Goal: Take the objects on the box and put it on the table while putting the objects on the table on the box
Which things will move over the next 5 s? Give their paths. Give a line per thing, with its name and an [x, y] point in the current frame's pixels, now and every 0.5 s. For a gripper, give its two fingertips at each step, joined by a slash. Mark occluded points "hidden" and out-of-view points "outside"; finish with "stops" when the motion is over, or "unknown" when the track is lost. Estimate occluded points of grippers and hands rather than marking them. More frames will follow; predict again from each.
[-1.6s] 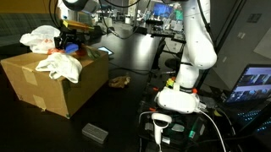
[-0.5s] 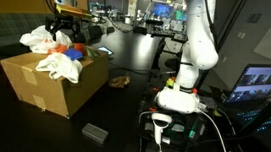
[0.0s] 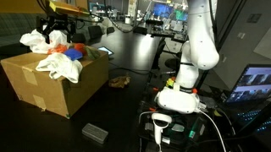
blue sponge: [73, 55] [73, 55] [73, 55] [73, 55] [72, 55] [70, 57] [68, 59] stops
white cloth: [60, 67] [60, 67] [60, 67] [60, 68] [59, 67] [54, 59] [51, 47] [68, 49] [90, 62] [99, 74] [105, 85]
gripper: [68, 42]/[49, 43] [67, 57]/[48, 61] [68, 63]/[51, 68] [66, 65]/[55, 68] [63, 64]/[59, 66] [57, 56]/[53, 57] [53, 41]/[49, 41] [68, 43]/[64, 44] [90, 58]/[89, 59] [105, 73]/[104, 74] [107, 81]/[105, 82]

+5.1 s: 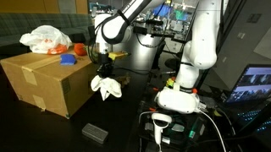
white cloth: [106, 87] [108, 93] [109, 100] [109, 107] stops
gripper: [107, 83]/[105, 84] [109, 89]/[107, 91] [112, 90]/[107, 93] [114, 88]/[104, 93] [111, 89]/[102, 95] [111, 96]/[104, 105] [110, 111]/[103, 123] [105, 123]/[97, 136] [99, 126]/[89, 140] [99, 129]/[89, 143] [98, 131]/[91, 141]

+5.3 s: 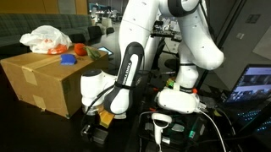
dark grey eraser block: [95, 133] [97, 130] [98, 113] [94, 85] [85, 57] [76, 45] [68, 39] [56, 36] [46, 37] [39, 45] [41, 51]
gripper: [97, 132]/[91, 141] [98, 129]/[93, 139] [100, 113]/[97, 122] [95, 82]/[90, 89] [85, 55]/[78, 59] [77, 42]/[73, 47] [68, 37]/[67, 43] [56, 34]/[58, 41] [44, 35]/[46, 42] [39, 43]/[39, 50] [40, 44]/[38, 51]

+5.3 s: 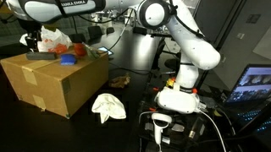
gripper: [39, 41]/[37, 51] [38, 34]/[34, 45] [43, 20]/[34, 29] [61, 26]/[52, 33] [69, 31]/[60, 37] [67, 34]/[55, 37] [67, 36]/[55, 38] [65, 35]/[52, 37] [63, 36]/[51, 38] [62, 41]/[57, 42] [61, 41]/[60, 41]

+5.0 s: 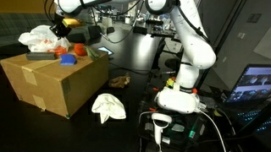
white and orange plastic bag: [45, 41] [47, 39] [50, 40] [51, 41] [51, 41] [51, 41] [51, 41] [50, 41] [50, 42] [51, 43] [50, 41]
gripper: [61, 41]/[60, 41] [57, 30]/[56, 30] [56, 16]/[54, 16] [62, 20]/[56, 21] [70, 27]/[59, 29] [71, 31]/[61, 34] [69, 34]/[60, 37] [68, 40]/[60, 44] [70, 47]/[63, 51] [70, 49]/[65, 52] [66, 46]/[65, 47]

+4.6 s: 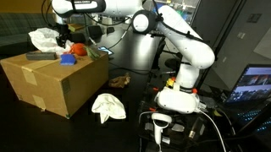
white and orange plastic bag: [51, 43] [50, 40] [40, 34] [29, 28] [28, 49] [47, 85] [73, 110] [80, 124] [78, 132] [76, 140] [79, 144]
gripper: [69, 49]/[65, 51] [65, 45]/[64, 46] [57, 36]/[56, 37] [46, 31]/[45, 32] [47, 50]/[47, 50] [70, 77]/[70, 78] [95, 99]/[96, 100] [93, 111]/[93, 112] [90, 122]/[90, 123] [93, 132]/[93, 132] [89, 126]/[93, 136]

